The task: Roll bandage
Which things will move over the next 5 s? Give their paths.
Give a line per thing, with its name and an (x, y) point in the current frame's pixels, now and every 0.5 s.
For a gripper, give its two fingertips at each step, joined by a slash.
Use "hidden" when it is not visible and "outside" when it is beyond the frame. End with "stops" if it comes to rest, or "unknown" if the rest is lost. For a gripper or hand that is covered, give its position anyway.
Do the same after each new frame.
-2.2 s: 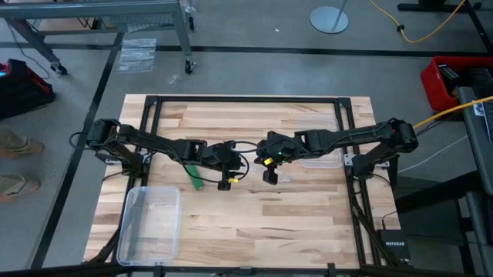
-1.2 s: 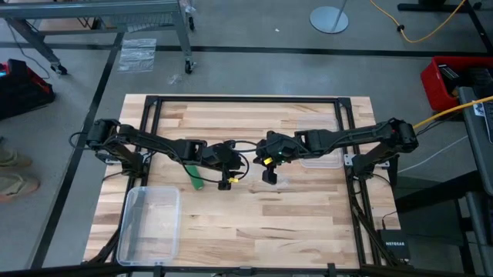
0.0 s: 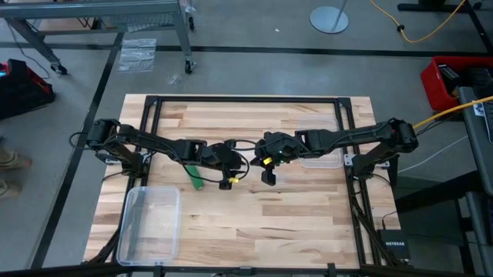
clear plastic bag: (267, 173) (265, 173) (259, 171) (259, 174) (254, 176) (248, 175) (248, 170) (253, 168) (257, 165) (261, 162) (261, 159)
robot's left gripper: (246, 164)/(245, 170) (243, 168)/(243, 168) (233, 172)/(233, 172) (234, 171)/(234, 171) (234, 172)/(234, 172) (230, 182)/(230, 182) (223, 149)/(223, 149) (233, 169)/(233, 169) (235, 156)/(235, 156) (238, 155)/(238, 155) (246, 152)/(246, 152)
robot's right gripper: (251, 164)/(251, 164) (250, 164)/(250, 162) (252, 158)/(253, 154) (253, 169)/(254, 164) (246, 177)/(247, 172) (253, 163)/(254, 160) (250, 158)/(251, 156) (262, 167)/(263, 164) (280, 168)/(281, 166) (290, 167)/(291, 165) (286, 158)/(287, 155)

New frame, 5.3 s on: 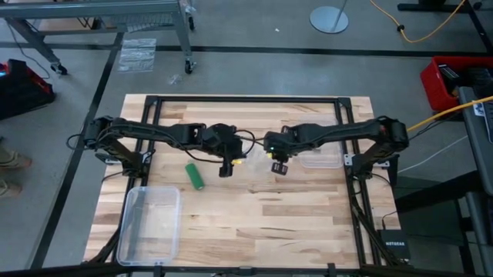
clear plastic bag: (259, 158) (254, 160) (242, 154) (224, 147) (230, 152) (240, 157) (243, 159) (243, 161) (242, 158) stops
robot's left gripper: (246, 158)/(246, 158) (239, 168)/(239, 168) (225, 166)/(225, 166) (193, 149)/(193, 149) (218, 161)/(218, 161) (228, 166)/(228, 166) stops
robot's right gripper: (277, 155)/(278, 152) (261, 135)/(262, 132) (286, 130)/(287, 127) (318, 134)/(320, 132) (294, 150)/(295, 149) (275, 161)/(275, 159) (257, 168)/(257, 166) (256, 174)/(256, 172) (263, 180)/(263, 179) (282, 169)/(283, 167) (283, 166)/(283, 165)

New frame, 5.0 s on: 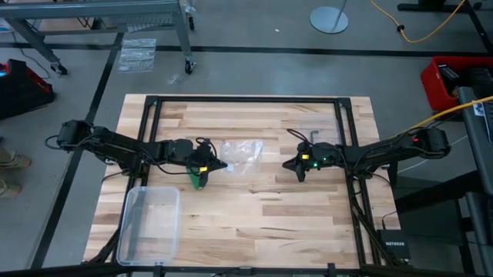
clear plastic bag: (242, 157) (241, 156) (241, 156) (241, 156) (239, 155) (237, 155) (234, 167) (234, 175) (235, 177) stops
robot's left gripper: (228, 166)/(228, 166) (227, 166)/(227, 166) (227, 166)/(227, 166) (228, 166)/(228, 166) (228, 165)/(228, 165) (228, 164)/(228, 164) (223, 178)/(223, 178) (222, 186)/(222, 186) (223, 186)/(223, 186) (223, 184)/(223, 184) (225, 180)/(225, 180)
robot's right gripper: (283, 166)/(283, 165) (284, 167)/(285, 165) (279, 161)/(281, 156) (269, 156)/(271, 150) (258, 160)/(260, 153) (249, 157)/(250, 150) (247, 158)/(248, 148) (246, 163)/(246, 152) (243, 169)/(241, 158) (246, 173)/(244, 164) (249, 171)/(249, 171)

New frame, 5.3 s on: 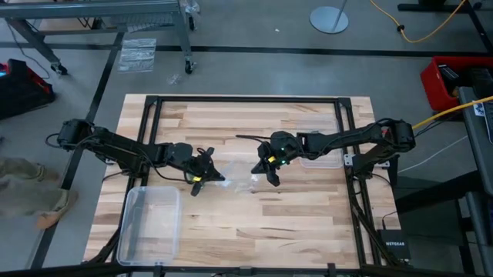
clear plastic bag: (239, 177) (240, 175) (240, 174) (239, 178) (235, 185) (237, 187) (239, 188) (239, 188) (240, 187) (237, 193) (233, 195)
robot's right gripper: (252, 174)/(252, 173) (253, 177)/(253, 177) (253, 174)/(253, 174) (251, 169)/(251, 165) (242, 159)/(244, 151) (241, 162)/(242, 155) (245, 176)/(245, 169) (247, 175)/(248, 168) (239, 170)/(241, 163) (234, 178)/(234, 170) (234, 179)/(235, 172)

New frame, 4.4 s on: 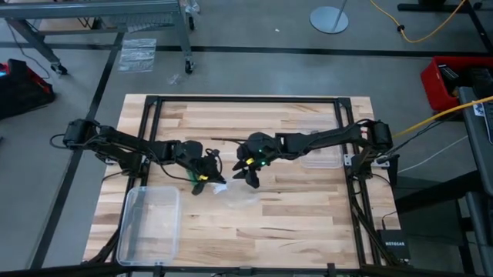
clear plastic bag: (237, 192) (234, 194) (232, 195) stops
robot's right gripper: (234, 178)/(234, 170) (234, 177)/(234, 170) (235, 182)/(235, 174) (237, 185)/(237, 178) (239, 188)/(240, 182) (235, 183)/(236, 177) (239, 188)/(240, 182) (237, 191)/(238, 186) (237, 192)/(238, 188) (239, 190)/(239, 190) (244, 181)/(245, 181)

